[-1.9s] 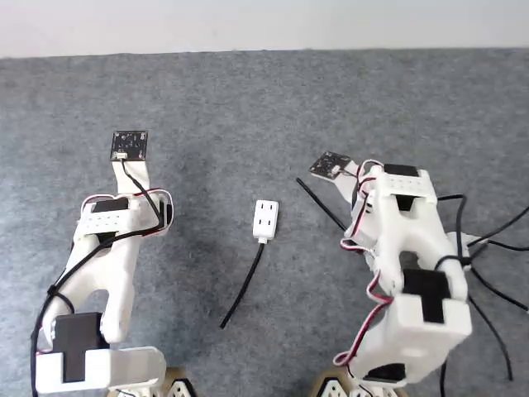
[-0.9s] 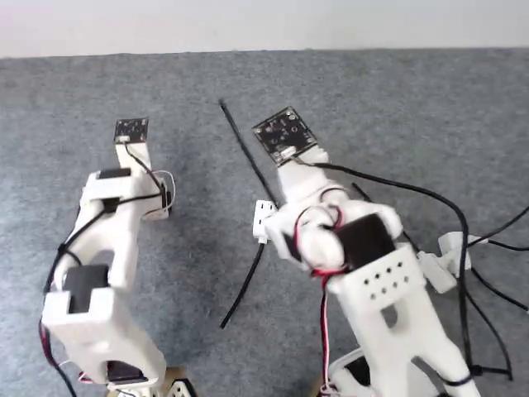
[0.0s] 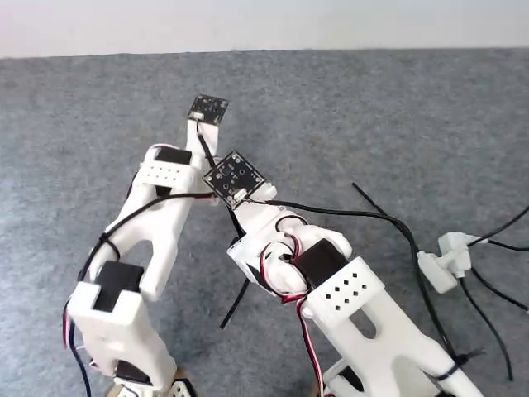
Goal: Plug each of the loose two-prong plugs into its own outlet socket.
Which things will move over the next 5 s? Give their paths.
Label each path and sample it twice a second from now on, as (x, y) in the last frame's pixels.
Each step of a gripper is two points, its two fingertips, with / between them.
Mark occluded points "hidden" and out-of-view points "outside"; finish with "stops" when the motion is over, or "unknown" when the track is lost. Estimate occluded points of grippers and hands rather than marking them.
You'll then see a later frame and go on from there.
white two-prong plug with black cord: (241, 235) (245, 224) (252, 206) (262, 187) (272, 184) (275, 184) (269, 182) (271, 177) (273, 176) (272, 177) (281, 186)
left gripper: (190, 207)/(211, 211) (164, 194)/(186, 196) (144, 182)/(165, 181) (137, 175)/(156, 173) (134, 175)/(154, 172) (132, 175)/(151, 172) stops
right gripper: (236, 241)/(250, 236) (238, 225)/(253, 220) (244, 203)/(258, 198) (255, 181)/(267, 178) (266, 177)/(277, 175) (269, 178)/(281, 176) (263, 176)/(274, 173) (265, 170)/(276, 168) (267, 170)/(278, 169) (266, 173)/(278, 171) (276, 186)/(290, 184)

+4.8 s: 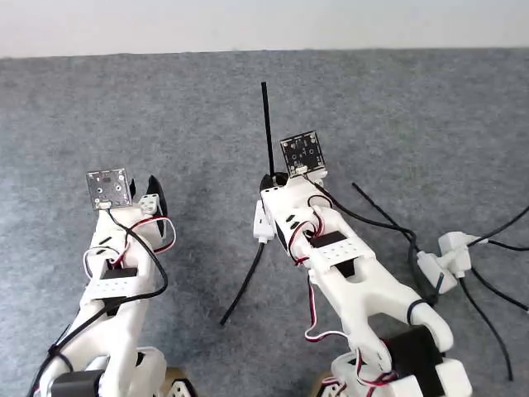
white two-prong plug with black cord: (272, 177) (294, 200) (316, 222) (325, 231) stops
right gripper: (266, 175)/(278, 173) (291, 203)/(308, 201) (316, 232)/(339, 229) (325, 243)/(351, 239) (323, 242)/(351, 237) (320, 242)/(349, 234) (321, 241)/(349, 233) (317, 241)/(346, 232) stops

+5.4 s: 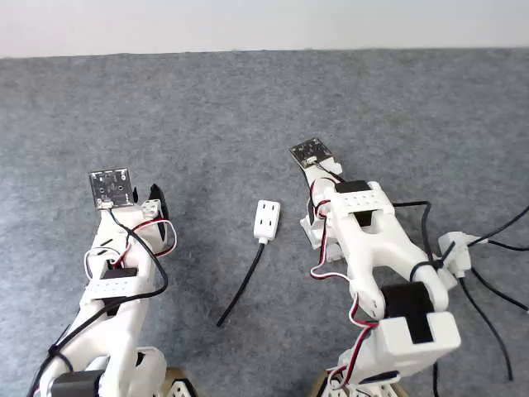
white two-prong plug with black cord: (324, 232) (323, 233) (314, 234) (287, 232) (263, 238) (257, 239) (260, 233) (264, 225) (268, 218) (270, 209) (271, 200)
left gripper: (135, 186)/(154, 183) (135, 186)/(154, 183) (136, 187)/(155, 183) (140, 190)/(159, 186) (165, 207)/(185, 206) (205, 214)/(224, 218) (196, 205)/(210, 208) (173, 193)/(182, 194) (150, 181)/(155, 180) stops
right gripper: (317, 241)/(341, 232) (318, 241)/(332, 236) (311, 241)/(324, 236) (284, 241)/(296, 234) (262, 249)/(274, 239) (256, 249)/(268, 239) (257, 242)/(270, 232) (260, 232)/(273, 224) (262, 223)/(275, 216) (264, 215)/(277, 208) (266, 207)/(278, 200)

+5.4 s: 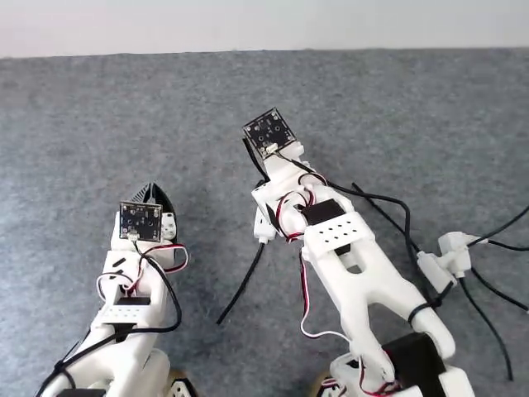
white outlet socket with black cord: (264, 228) (264, 229) (264, 229) (264, 229) (264, 230) (265, 231) (285, 221) (318, 203) (351, 185) (449, 195) (515, 217)
white two-prong plug with black cord: (273, 193) (273, 194) (273, 196) (273, 198) (272, 202) (272, 205) hidden hidden hidden hidden hidden
right gripper: (267, 200)/(279, 194) (267, 201)/(279, 195) (266, 203)/(279, 196) (266, 204)/(281, 197) (265, 217)/(286, 207) (261, 227)/(284, 217) (281, 221)/(301, 209) (320, 208)/(334, 193) (358, 195)/(368, 177) (454, 208)/(467, 192) outside

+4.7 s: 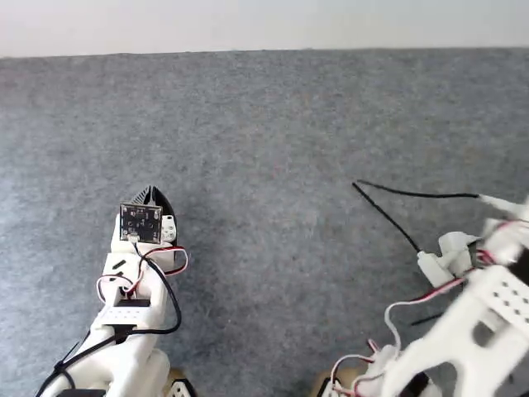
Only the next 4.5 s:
white outlet socket with black cord: (506, 207) (521, 223) (517, 240) stops
white socket and plug assembly with black cords: (436, 271) (436, 271) (424, 275) stops
left gripper: (150, 186)/(155, 185) (151, 189)/(156, 189) (146, 184)/(164, 184) (122, 175)/(128, 175) (113, 214)/(119, 213) (122, 250)/(127, 249) (125, 261)/(131, 260) (129, 272)/(135, 271) stops
right gripper: (508, 221)/(524, 206) outside outside (471, 232)/(491, 241) (394, 270)/(403, 270) (386, 280)/(393, 280) (385, 287)/(392, 287) (384, 295)/(391, 295) stops

